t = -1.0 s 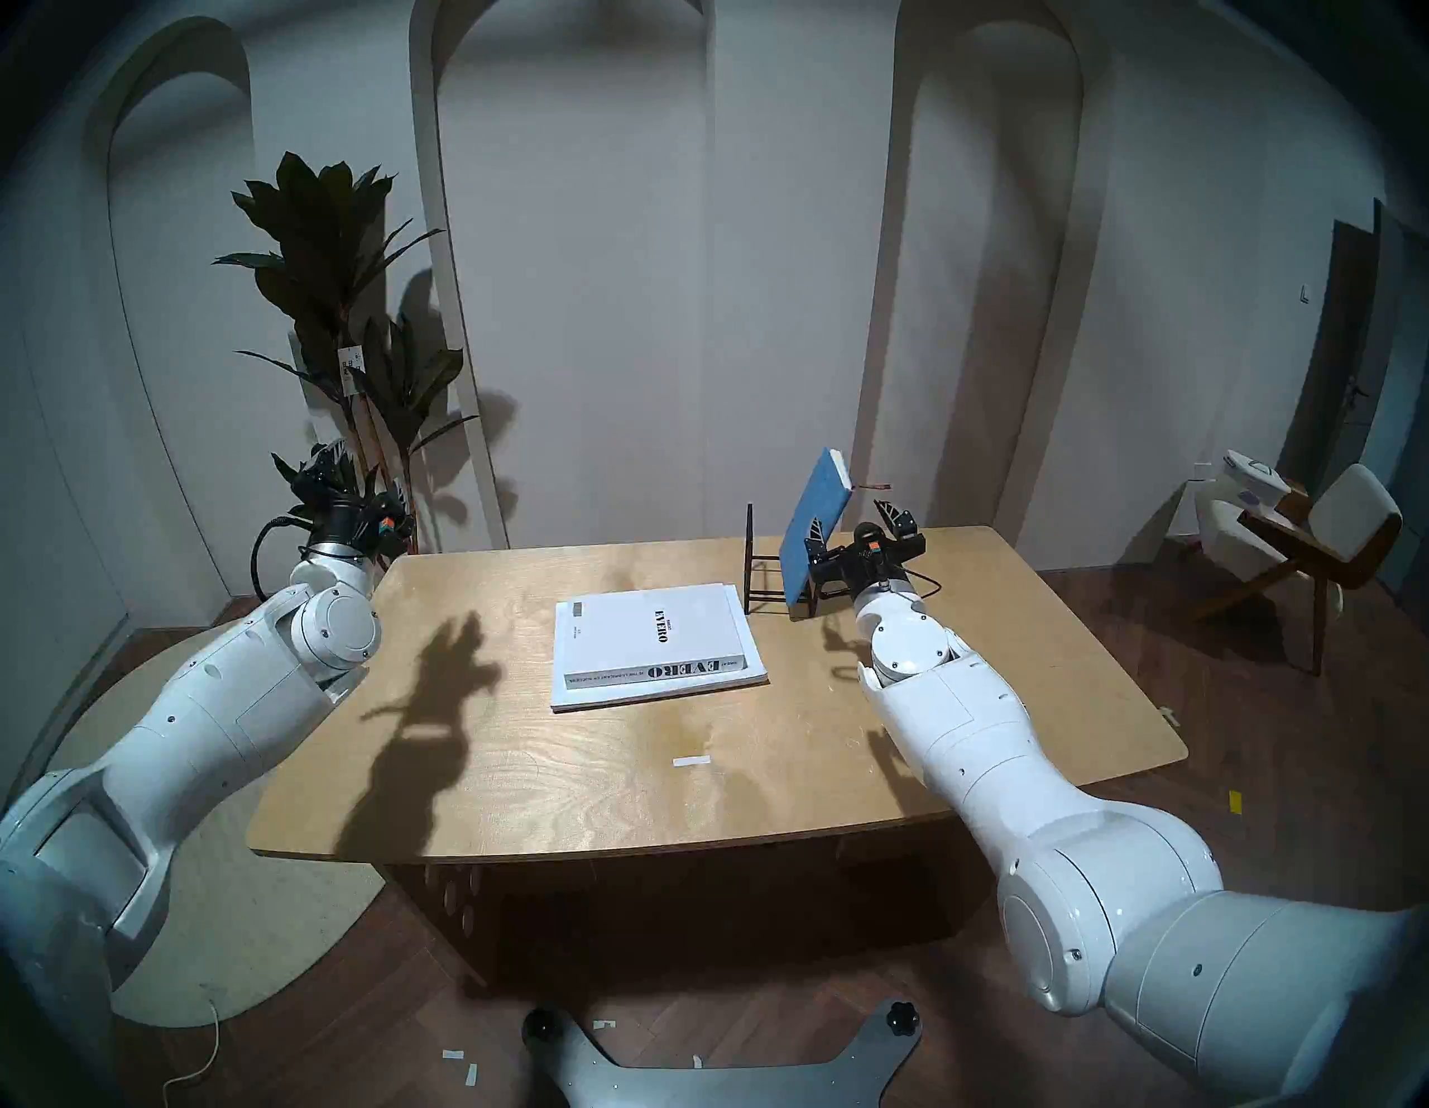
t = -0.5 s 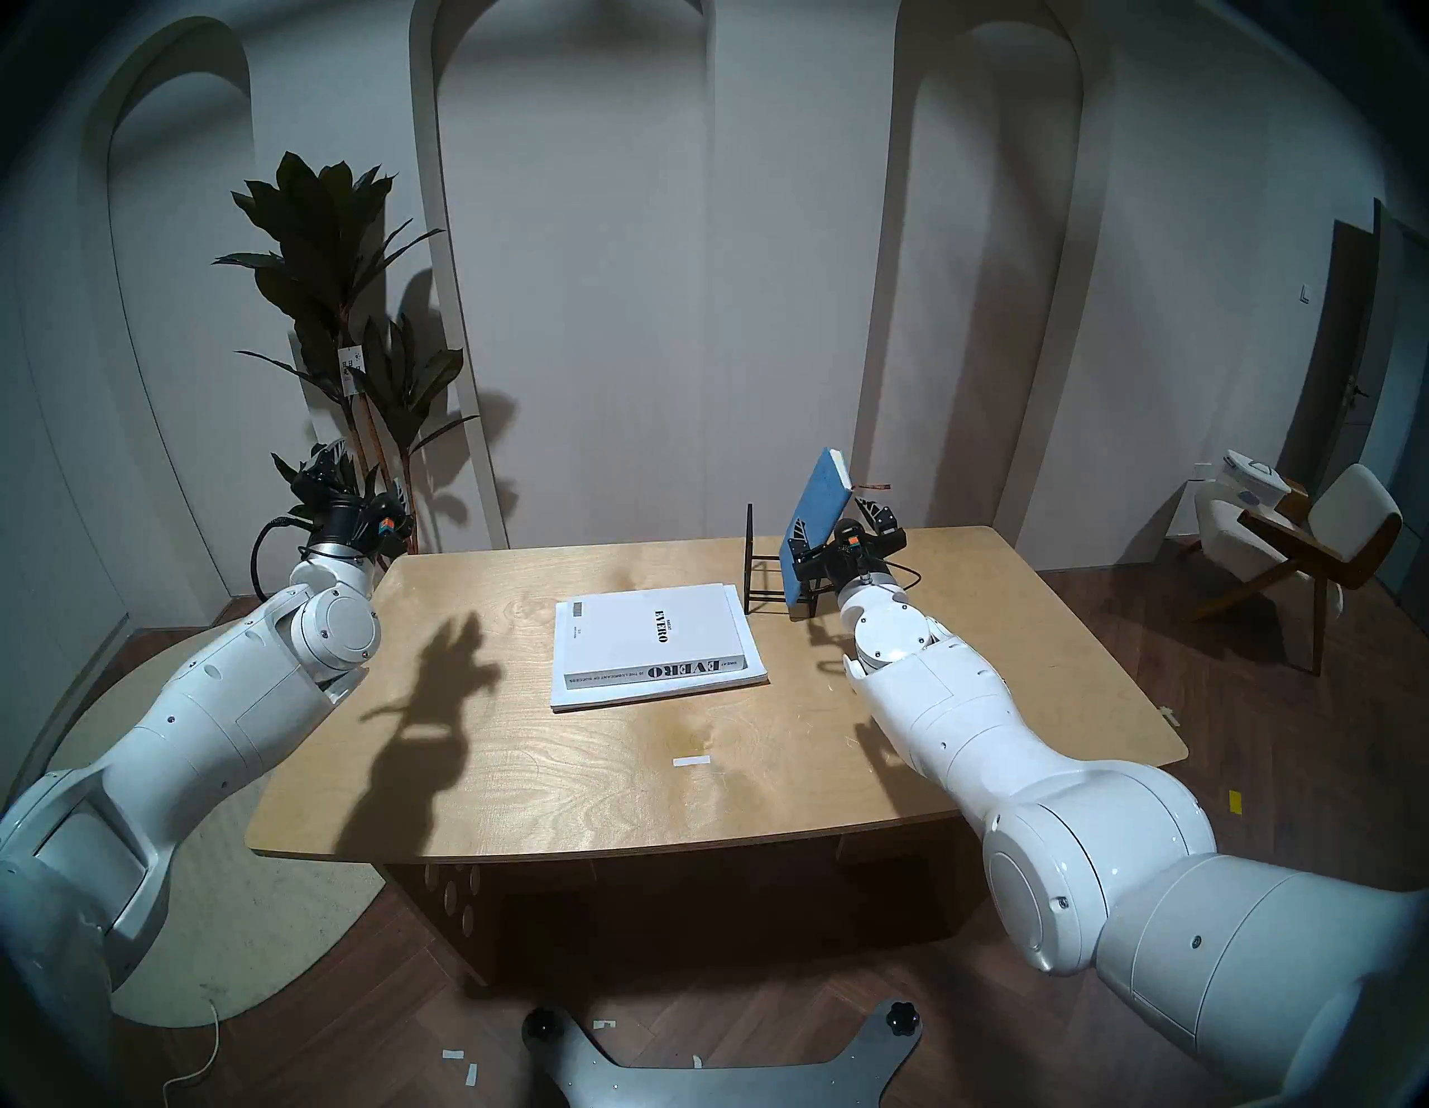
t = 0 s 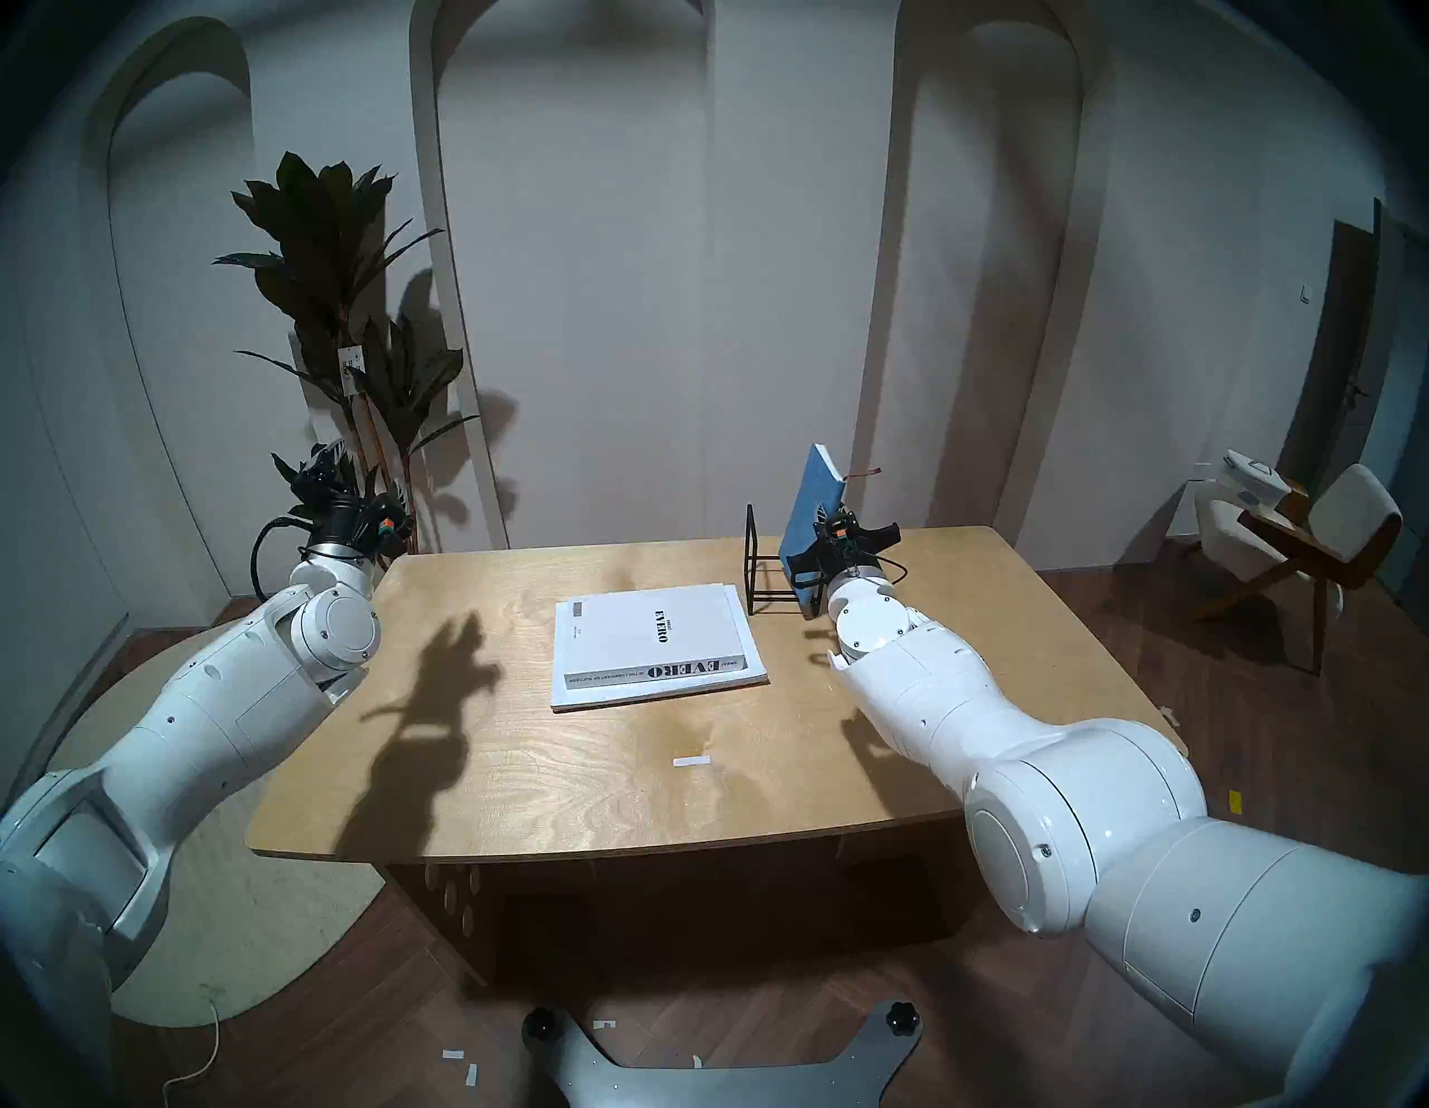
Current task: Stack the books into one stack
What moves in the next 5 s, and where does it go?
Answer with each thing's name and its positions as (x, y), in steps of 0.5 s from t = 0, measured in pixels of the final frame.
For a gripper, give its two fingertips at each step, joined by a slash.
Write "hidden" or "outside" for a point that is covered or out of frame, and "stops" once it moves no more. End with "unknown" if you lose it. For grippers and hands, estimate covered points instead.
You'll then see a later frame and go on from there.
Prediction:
blue book: (813, 525) (832, 484) (840, 424) (816, 350) (772, 333) (731, 372) (714, 432) (698, 491) (695, 537) (696, 561) (695, 577)
robot's right gripper: (820, 500)/(812, 502) (837, 474)/(832, 475) (838, 420)/(833, 421) (809, 345)/(803, 347) (769, 347)/(764, 349) (733, 384)/(728, 387) (714, 443)/(710, 447) (708, 497)/(705, 501) (689, 543)/(686, 548) (711, 567)/(709, 571) (677, 559)/(675, 564)

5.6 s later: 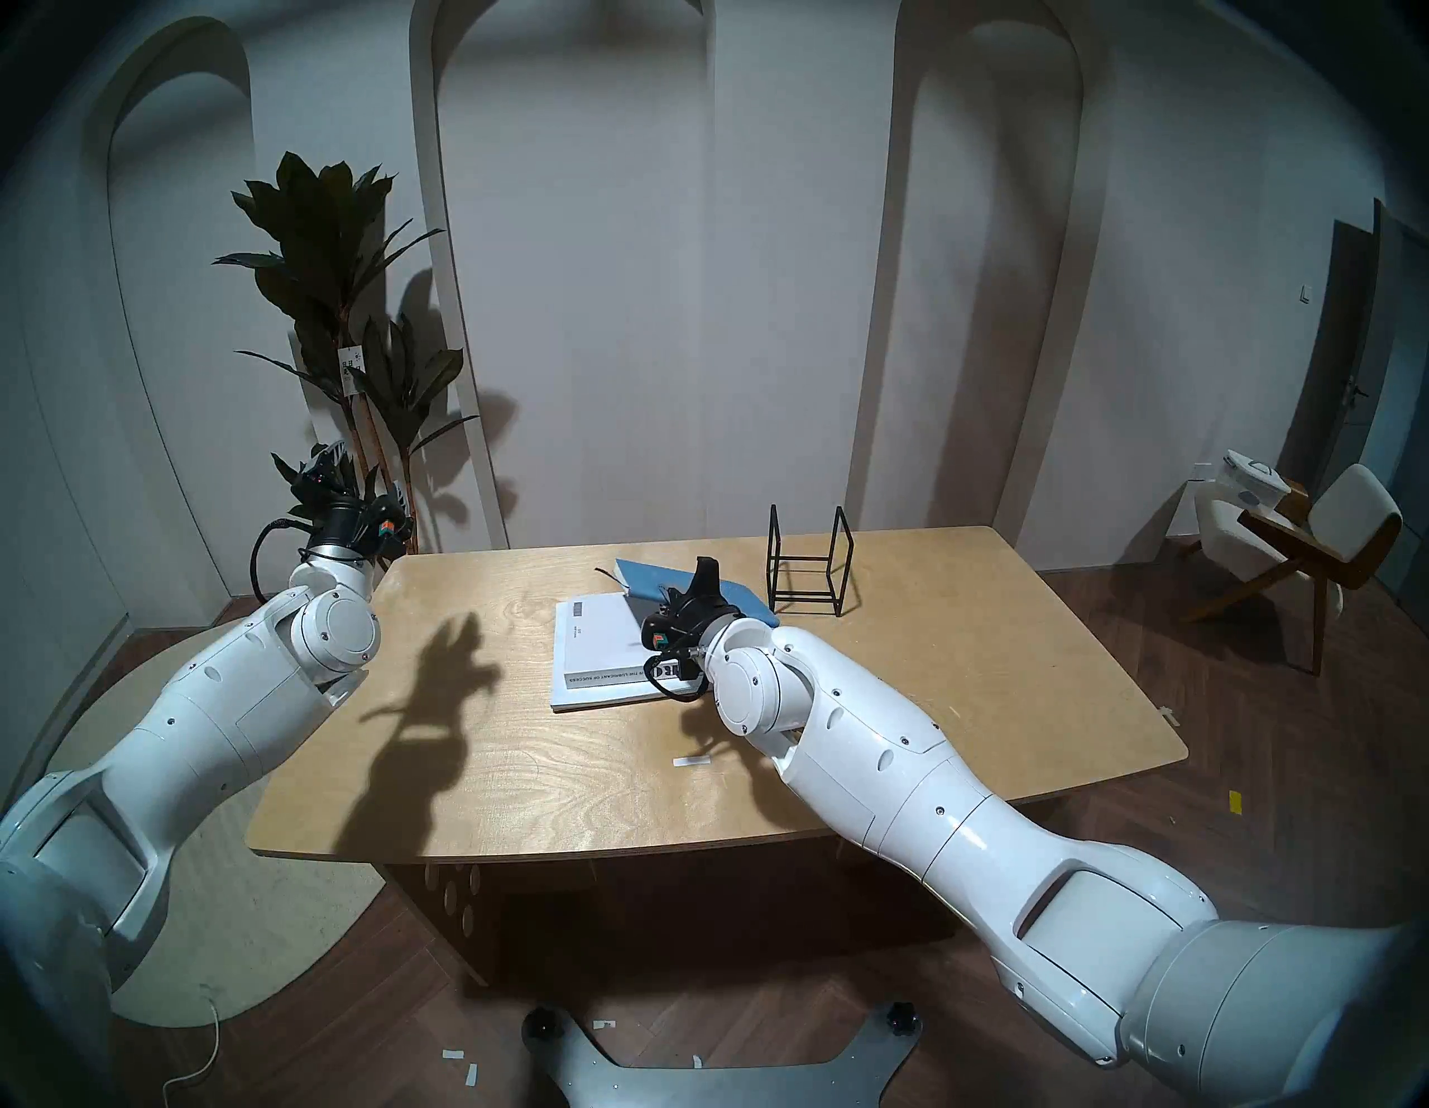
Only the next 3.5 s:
blue book: (694, 596) (672, 604) (665, 619) (663, 632) stops
thick white book with black lettering: (652, 637) (635, 644) (629, 648) stops
robot's right gripper: (652, 591)/(651, 595) (629, 596)/(628, 601) (621, 628)/(621, 632) (615, 631)/(601, 691) (647, 572)/(606, 618) (769, 461)/(711, 482) (909, 419)/(845, 421) (1004, 447)/(939, 439)

